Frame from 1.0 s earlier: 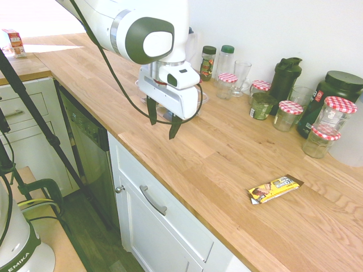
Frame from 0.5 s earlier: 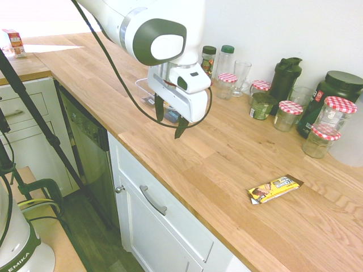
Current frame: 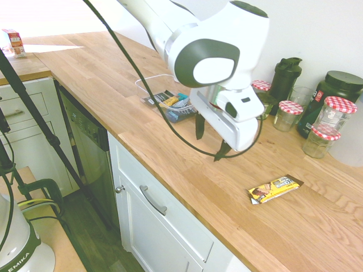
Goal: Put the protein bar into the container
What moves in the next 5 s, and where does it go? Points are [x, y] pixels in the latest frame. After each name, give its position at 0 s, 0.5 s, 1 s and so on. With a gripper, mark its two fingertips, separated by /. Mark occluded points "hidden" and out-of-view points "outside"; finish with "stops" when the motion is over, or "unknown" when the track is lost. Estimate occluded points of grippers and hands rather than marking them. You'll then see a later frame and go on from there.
yellow protein bar: [276, 189] [276, 189] [275, 189] [275, 189] [275, 189] [272, 186] [272, 183] [267, 158] [223, 103] [195, 84] [174, 78]
robot gripper: [198, 139]/[214, 161] [236, 163]/[254, 187] [247, 168]/[265, 191] [256, 172]/[274, 193] [264, 176]/[282, 196] [269, 180]/[280, 192] [269, 177]/[280, 188] [265, 153]/[277, 163] [221, 97]/[233, 106] [195, 80]/[205, 87] [176, 75]/[184, 82]

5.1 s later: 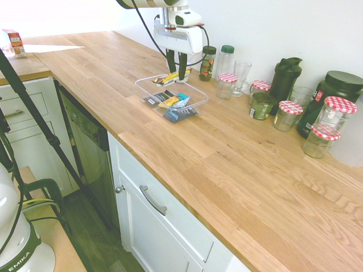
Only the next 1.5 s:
yellow protein bar: [171, 78] [173, 90] [177, 99] [179, 103]
robot gripper: [173, 75]/[181, 81] [174, 87]/[182, 93] [177, 96]/[183, 103] [178, 100]/[185, 107]

